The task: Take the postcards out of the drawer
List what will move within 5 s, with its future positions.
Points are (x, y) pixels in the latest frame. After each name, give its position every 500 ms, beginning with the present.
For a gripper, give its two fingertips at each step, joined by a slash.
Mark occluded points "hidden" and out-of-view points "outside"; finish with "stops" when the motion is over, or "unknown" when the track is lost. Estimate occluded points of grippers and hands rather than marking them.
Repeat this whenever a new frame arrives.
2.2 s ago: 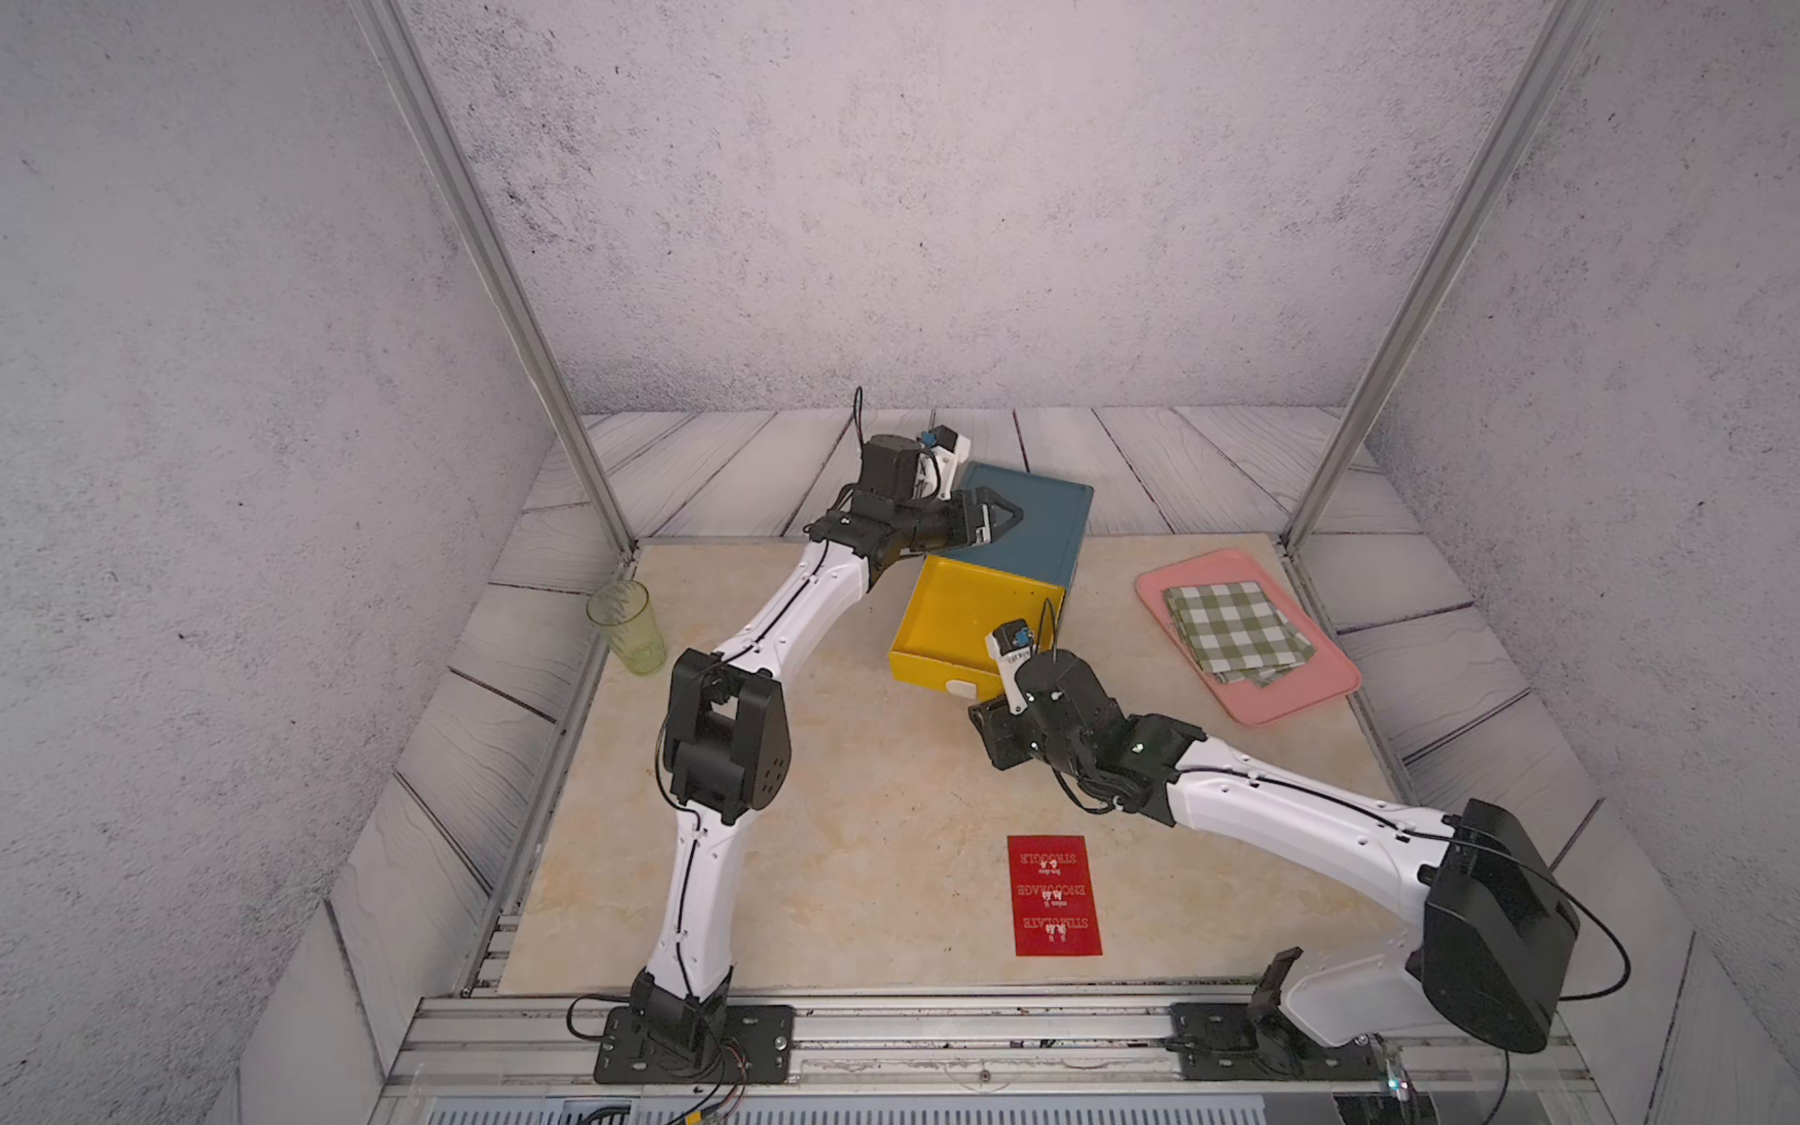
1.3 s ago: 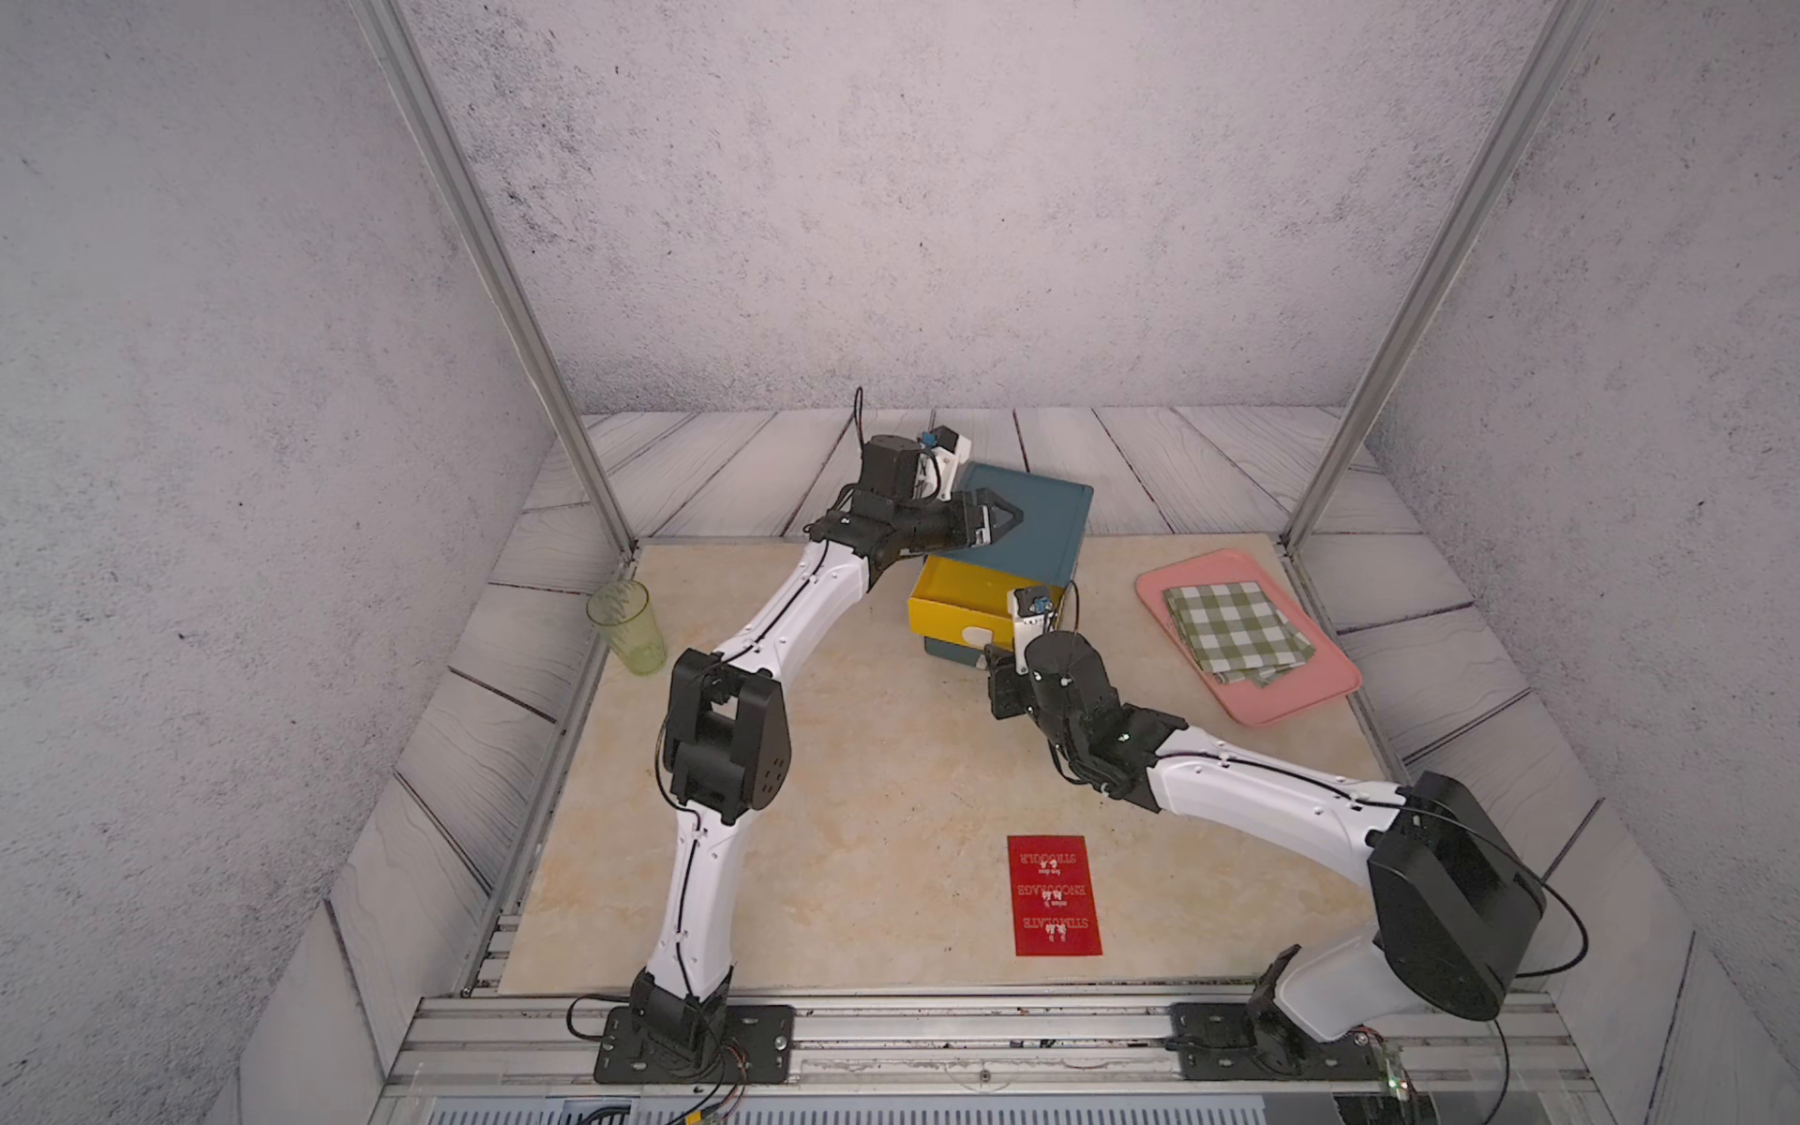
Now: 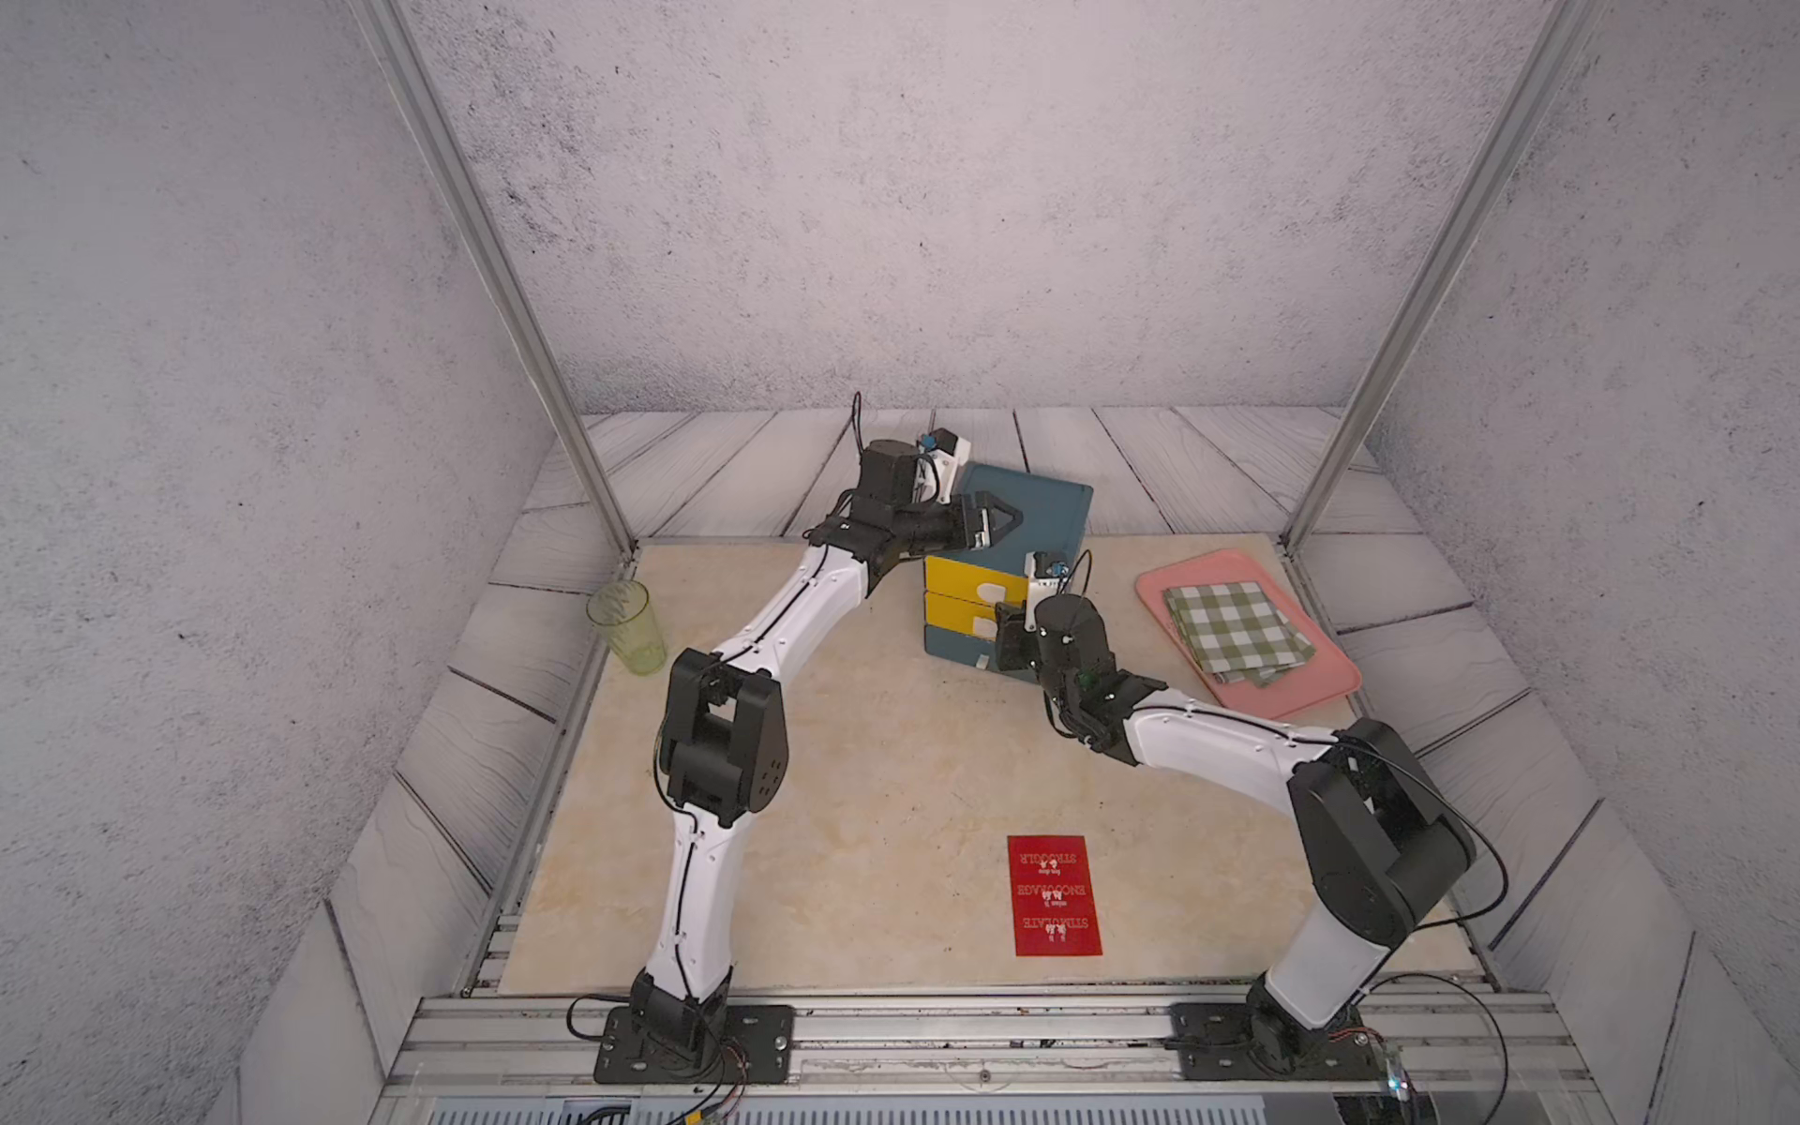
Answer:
robot's left gripper: (987, 523)/(1019, 517) (986, 522)/(1019, 516) (973, 500)/(1010, 492) (932, 607)/(969, 592) (962, 673)/(990, 645) (976, 664)/(1000, 634) (972, 664)/(993, 634) (972, 663)/(989, 633) (977, 648)/(991, 617) stops
robot's right gripper: (1000, 606)/(1025, 605) (996, 613)/(1023, 612) (1020, 623)/(1049, 620) (1072, 505)/(1099, 506) (1027, 531)/(1046, 538) stops

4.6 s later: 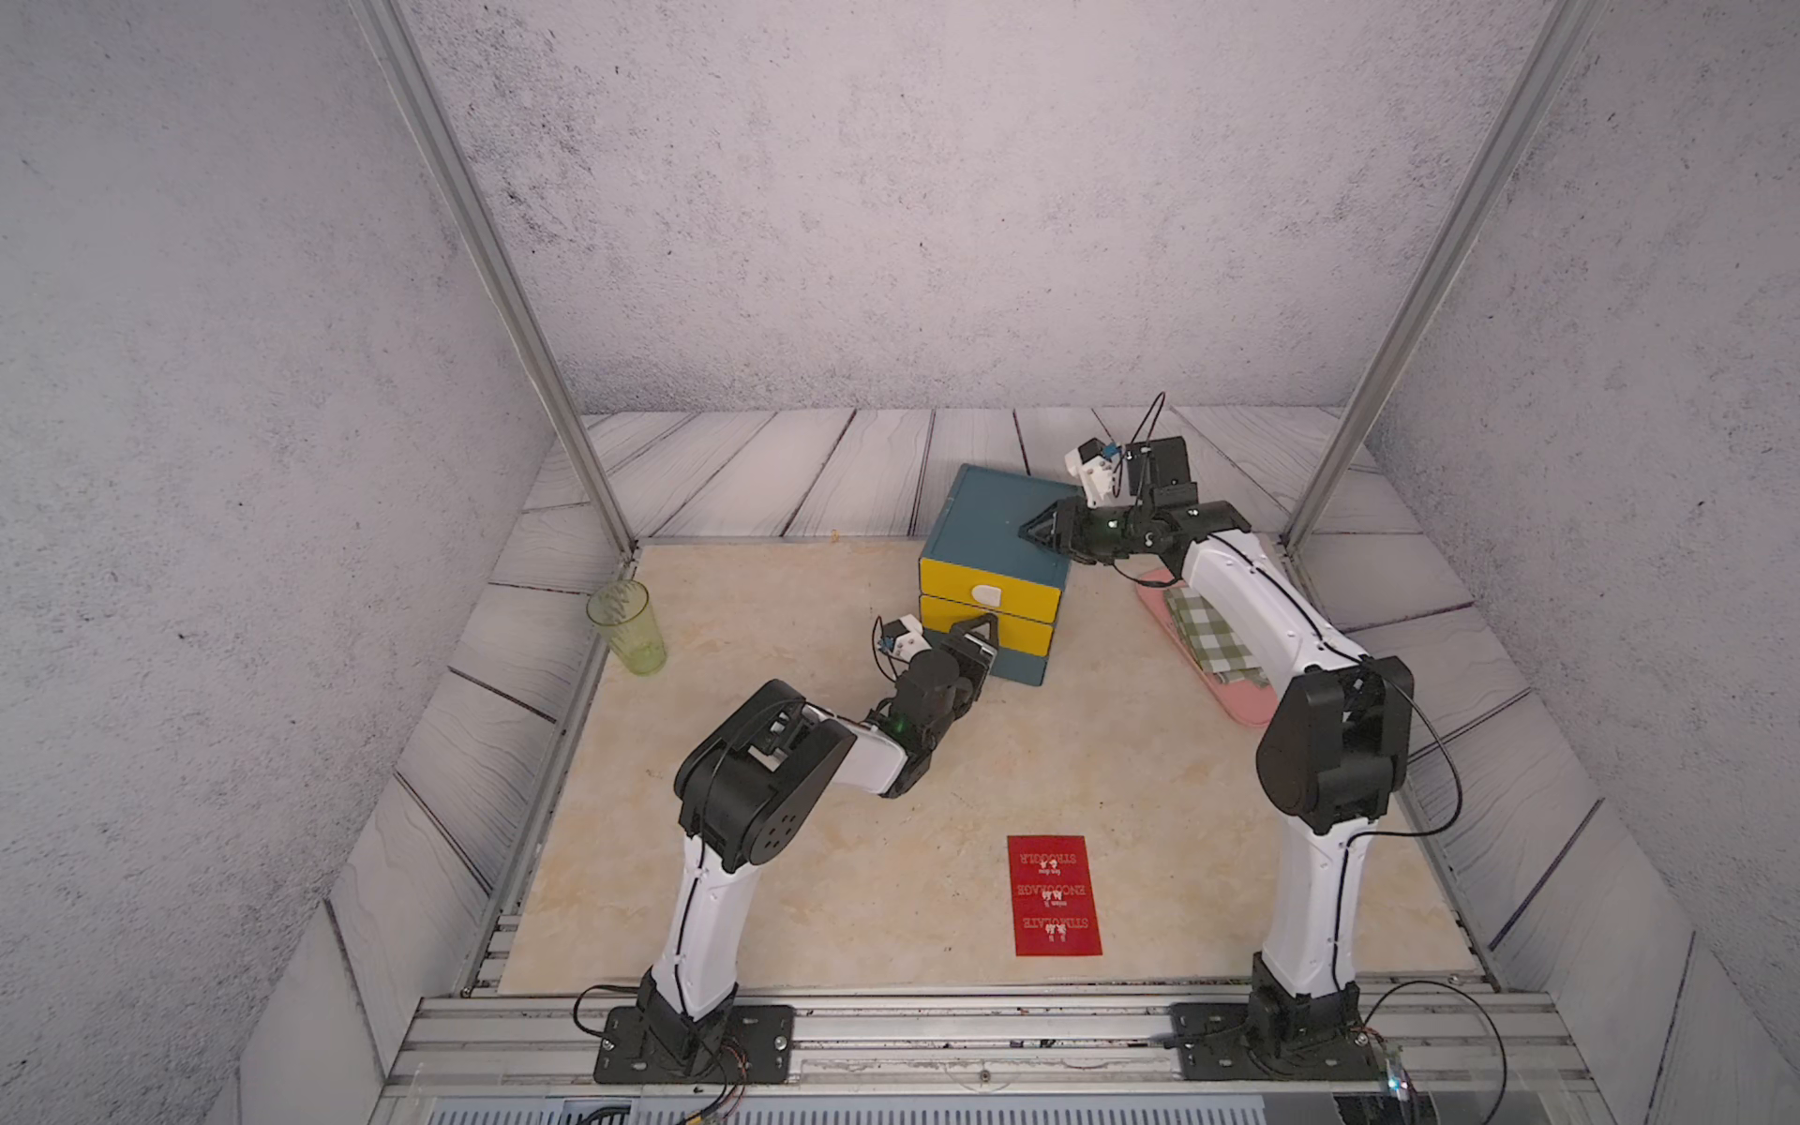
yellow drawer with white tab: (996, 596) (996, 596) (996, 596) (995, 598) (992, 607) (989, 617) (987, 630) (984, 650) (981, 670) stops
red postcard with large white characters: hidden hidden hidden hidden hidden hidden (979, 613) (975, 636) (970, 659) stops
robot's left gripper: (980, 647)/(992, 617) (982, 648)/(992, 622) (985, 643)/(993, 622) (988, 638)/(993, 623) (987, 639)/(992, 625) (984, 656)/(989, 641) (979, 677)/(985, 663) (977, 707)/(984, 693) (979, 737)/(988, 722) (974, 753)/(985, 735) (963, 756)/(976, 736)

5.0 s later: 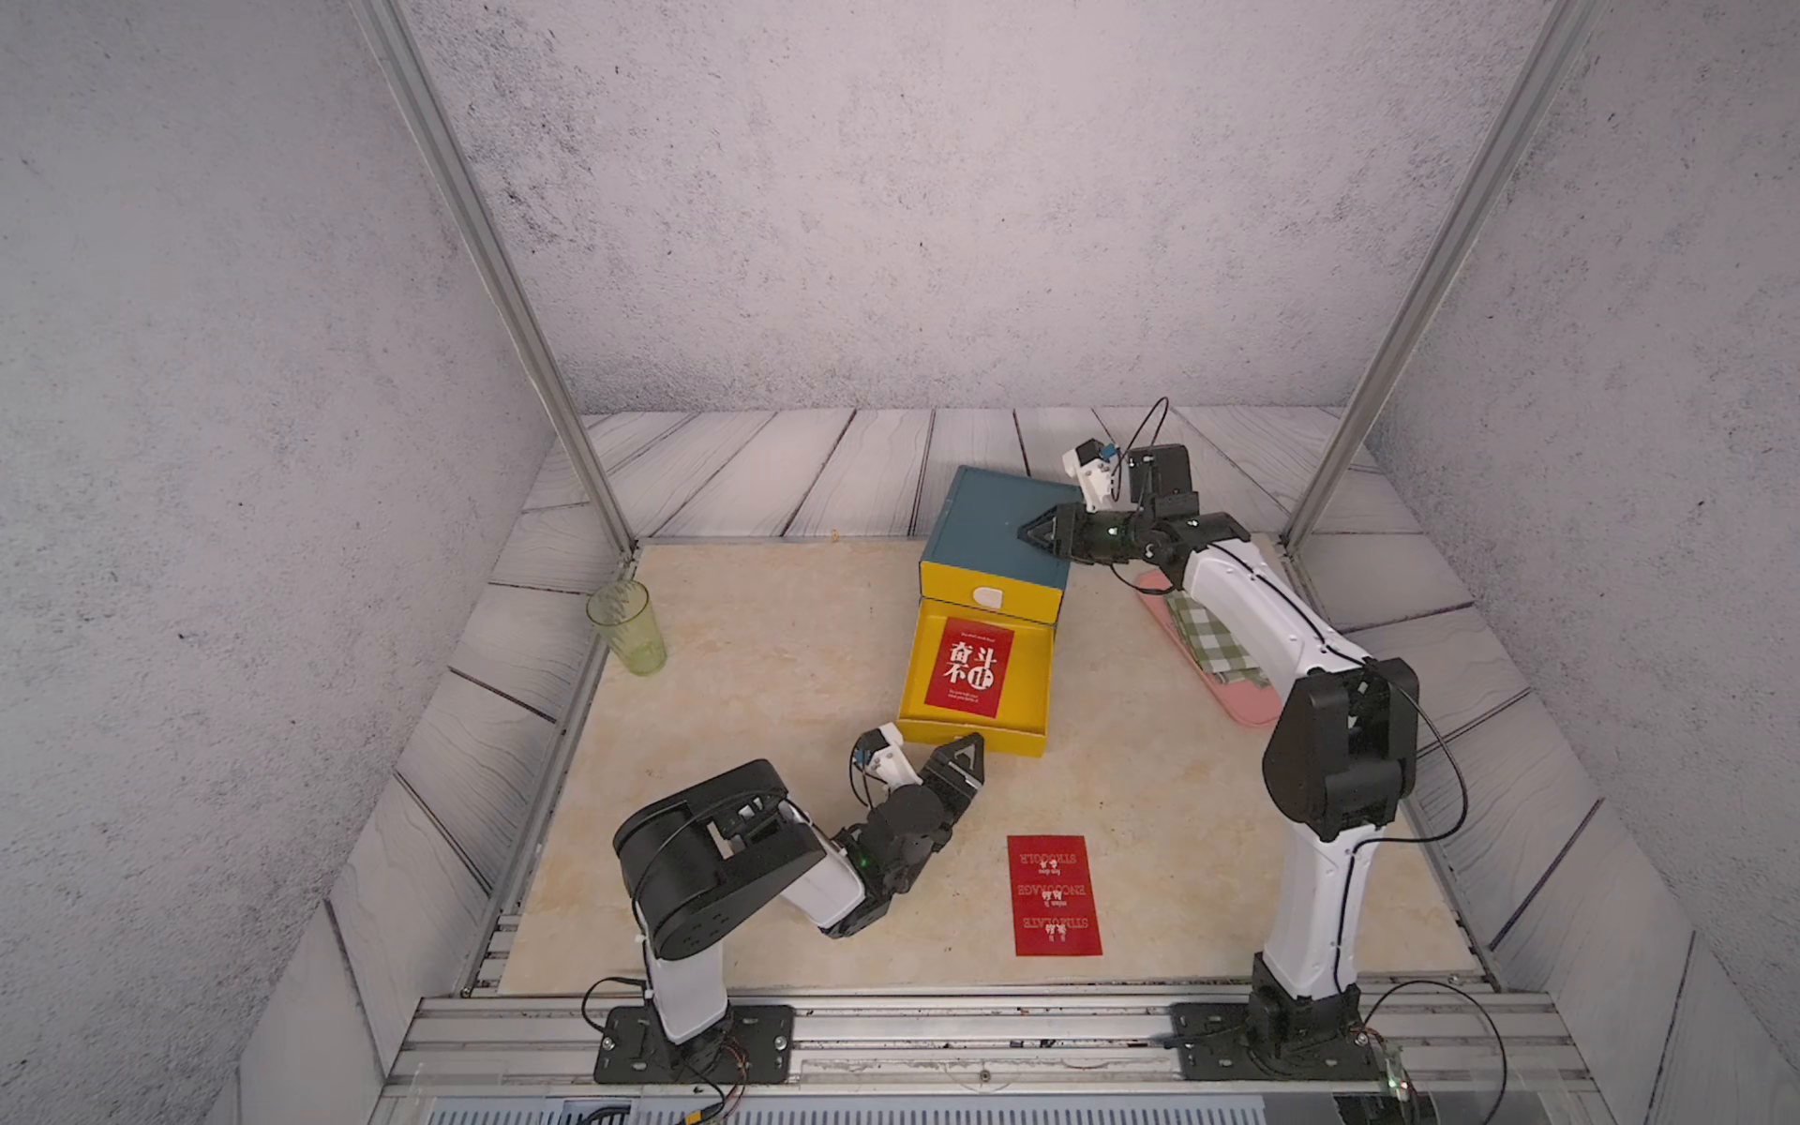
robot's left gripper: (962, 756)/(975, 737) (951, 750)/(966, 728) (951, 754)/(970, 727) (950, 752)/(972, 723) (892, 716)/(930, 697) (852, 598)/(900, 587) (910, 542)/(953, 540) (912, 557)/(954, 556) (883, 617)/(919, 614) (894, 651)/(924, 649) (903, 658)/(924, 658)
robot's right gripper: (1021, 536)/(1035, 540) (1021, 537)/(1035, 541) (1020, 537)/(1036, 541) (1022, 535)/(1046, 541) (1054, 574)/(1086, 579) (1004, 648)/(1041, 651) (976, 666)/(1014, 673) (968, 666)/(1006, 675) stops

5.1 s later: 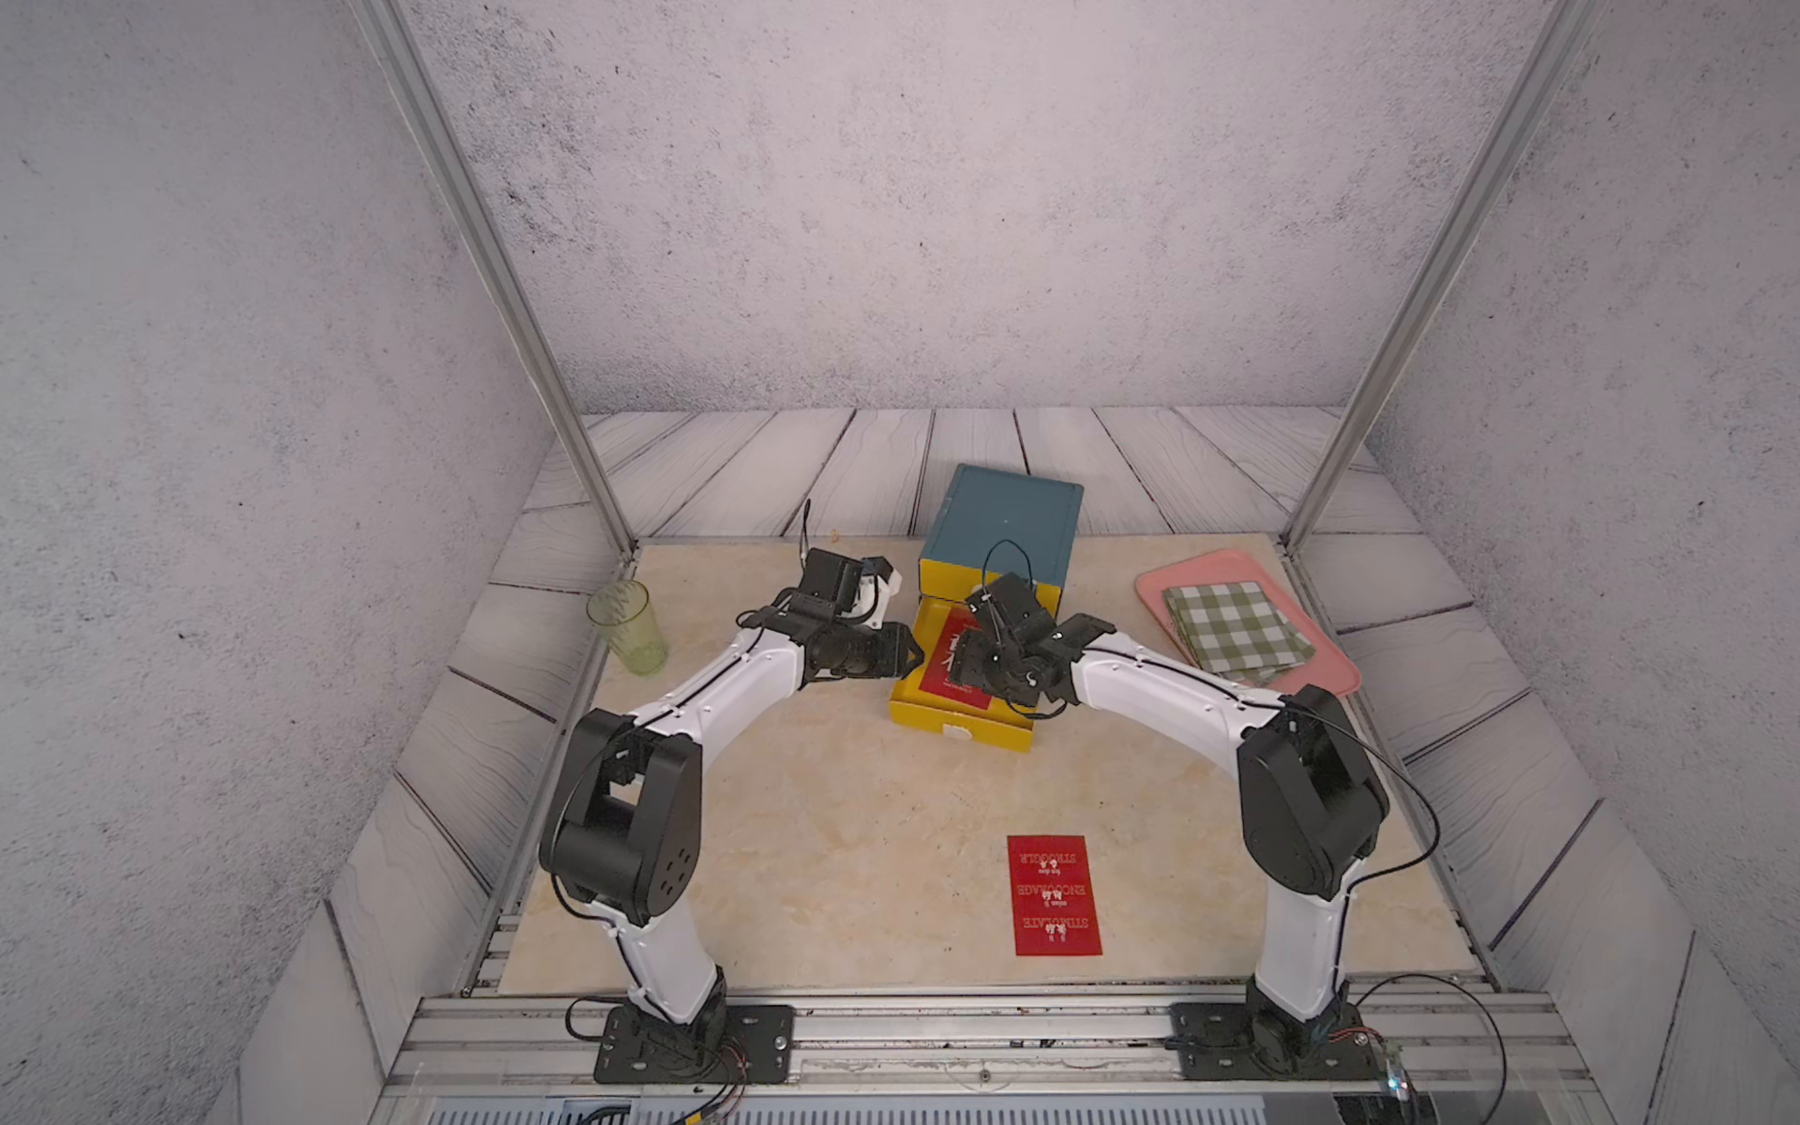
robot's left gripper: (904, 658)/(923, 658) (898, 657)/(924, 658) (889, 622)/(924, 623) (932, 639)/(973, 645) (934, 664)/(982, 668) stops
robot's right gripper: (957, 663)/(1003, 678) (960, 662)/(1006, 678) (964, 640)/(1011, 655) (1006, 641)/(1051, 652) (1027, 672)/(1056, 678) (1022, 680)/(1042, 684) stops

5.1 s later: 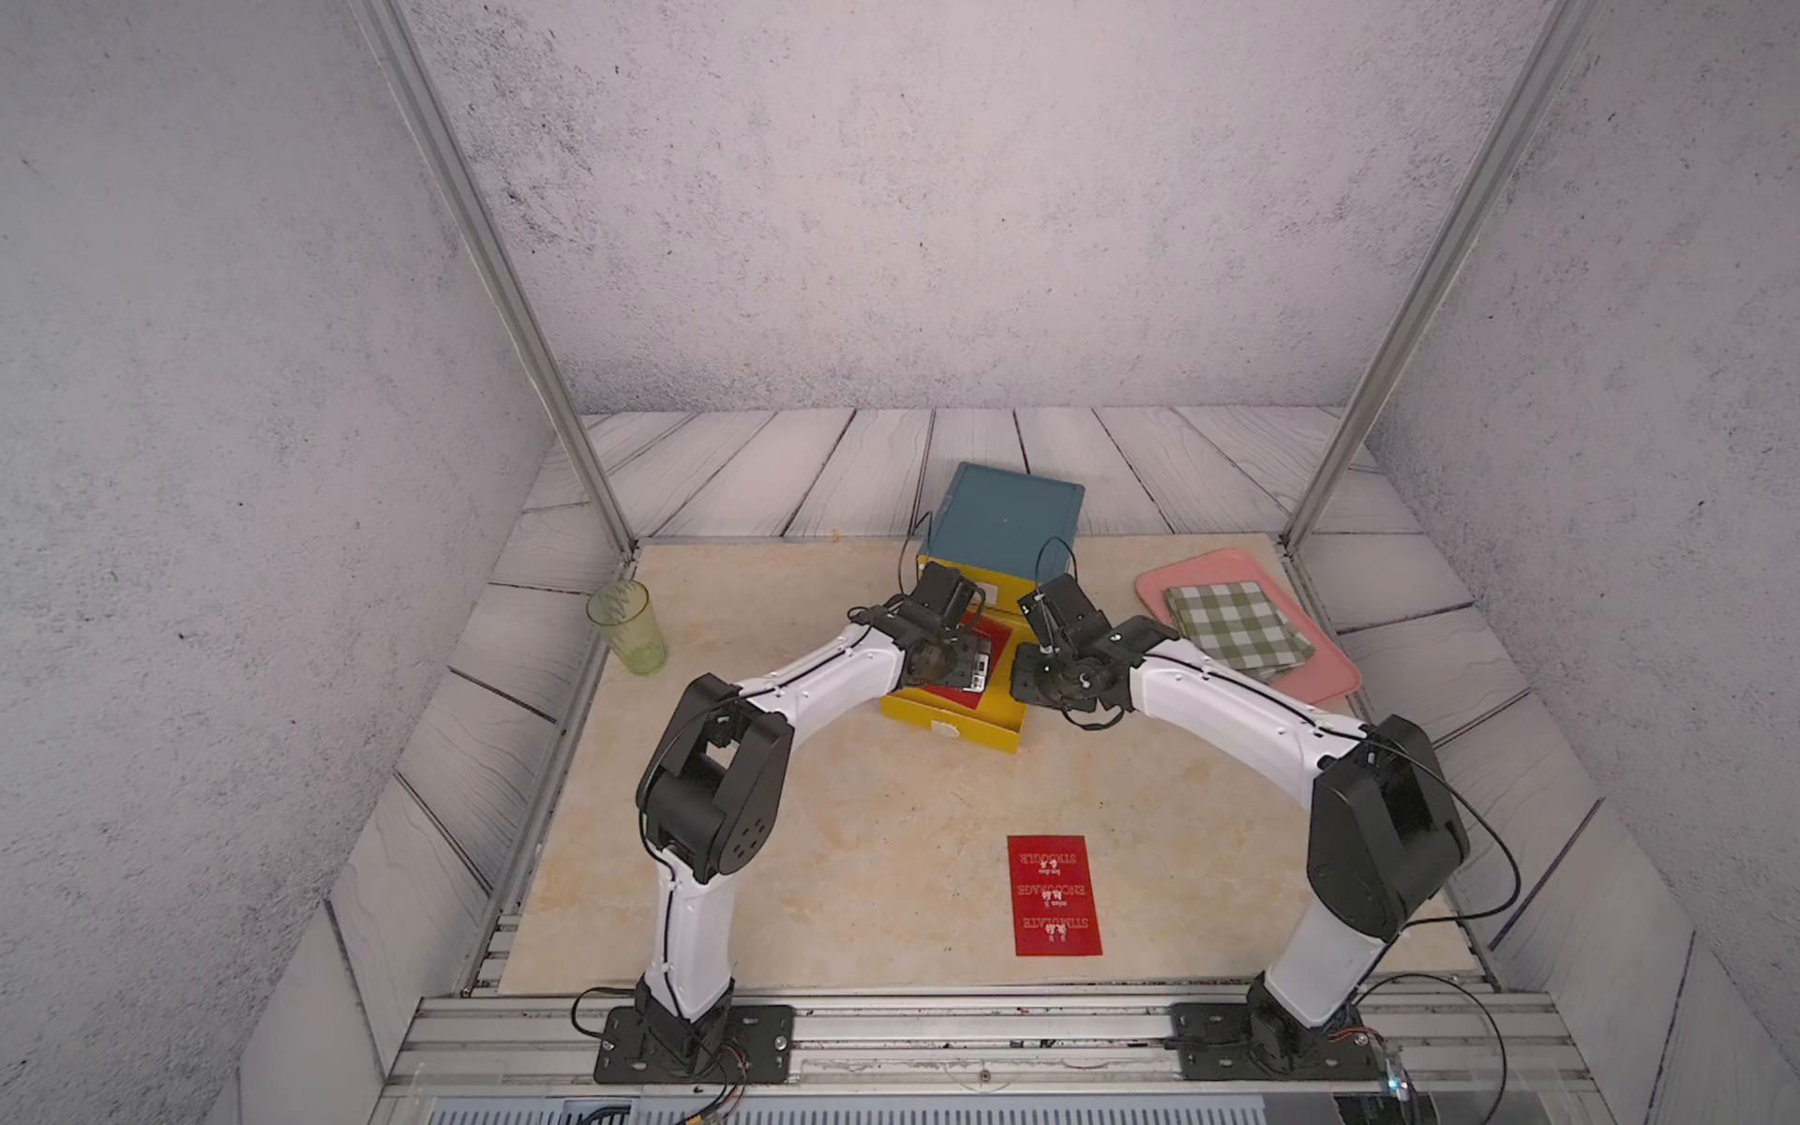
robot's left gripper: (927, 661)/(980, 668) (929, 676)/(983, 683) (928, 660)/(984, 667) (926, 668)/(981, 676) (922, 685)/(977, 693) (931, 686)/(985, 693) (943, 686)/(995, 691) stops

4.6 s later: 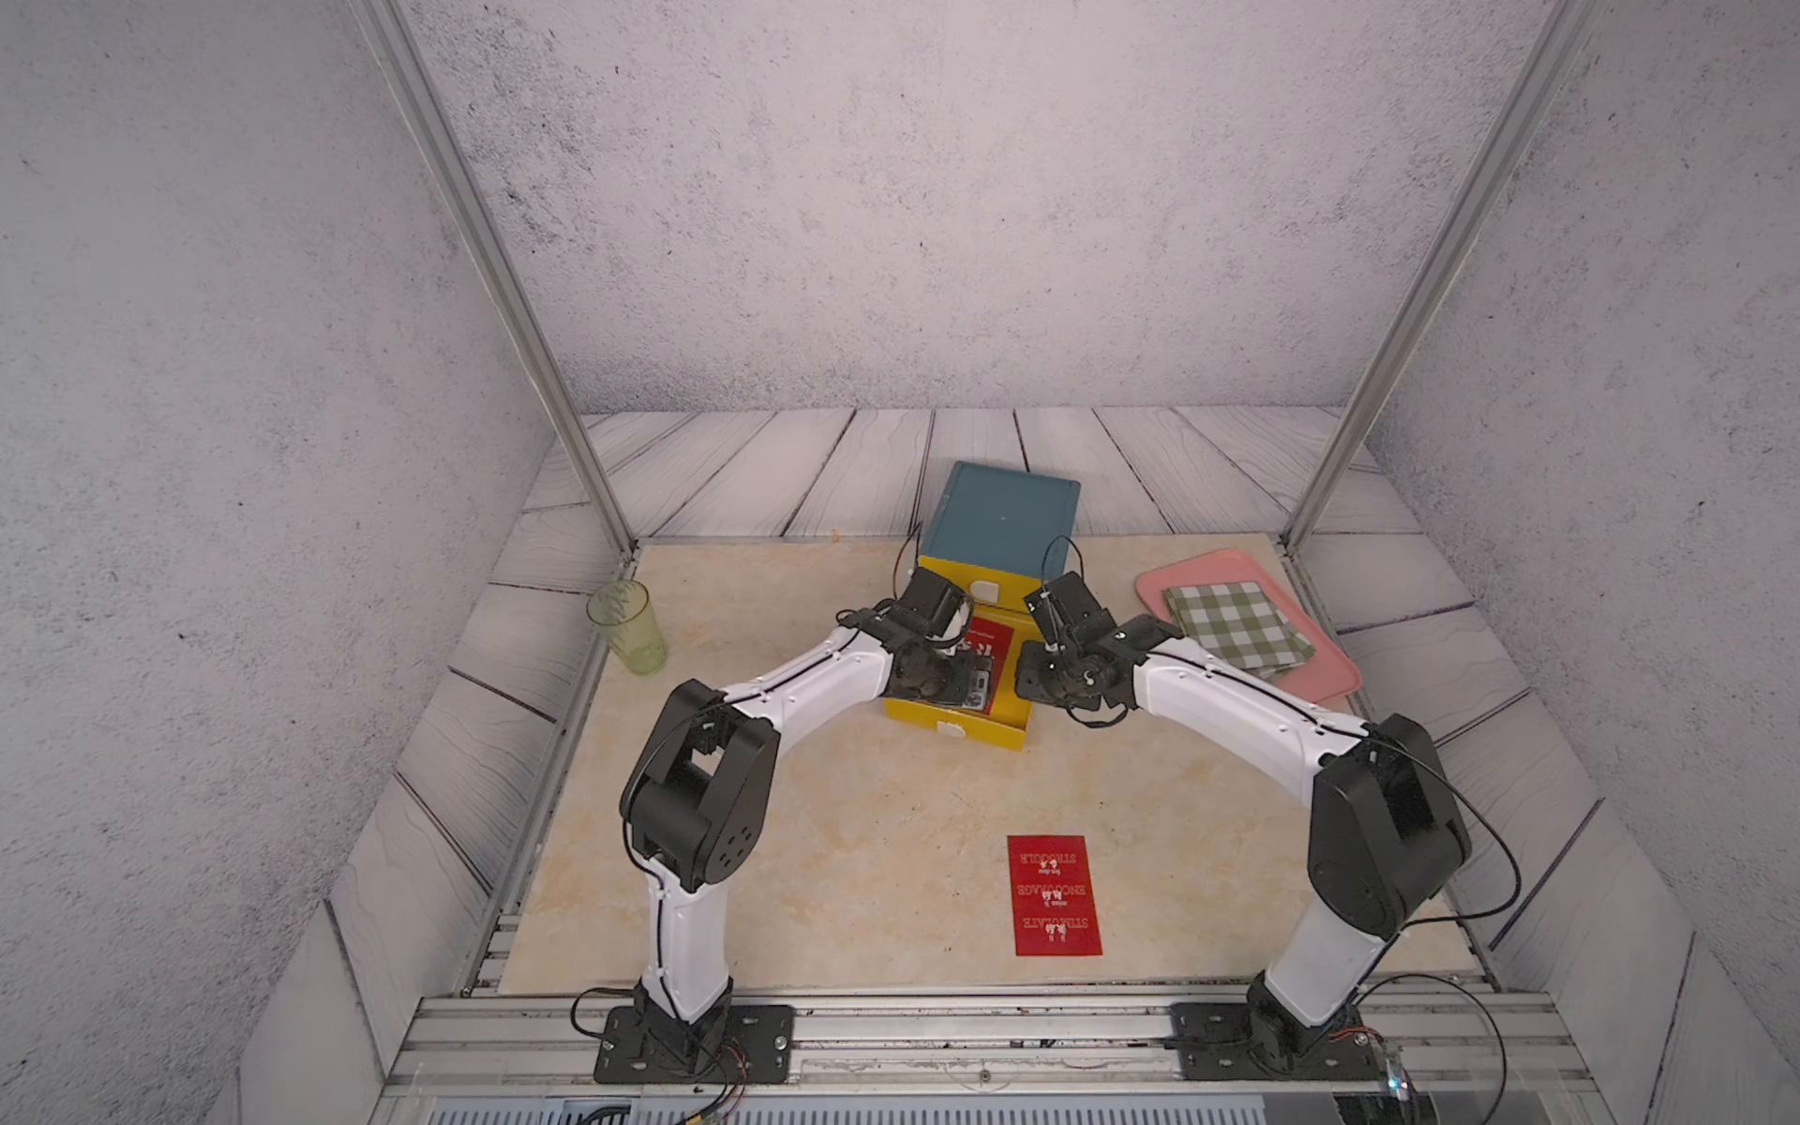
robot's left gripper: (936, 688)/(988, 693) (952, 682)/(1003, 686) (926, 670)/(980, 677) (931, 678)/(985, 684) (958, 686)/(1010, 692) (948, 675)/(1002, 681) (937, 679)/(992, 685) (961, 680)/(1012, 685) (974, 679)/(1021, 683) (964, 677)/(1012, 680) (944, 678)/(995, 684)

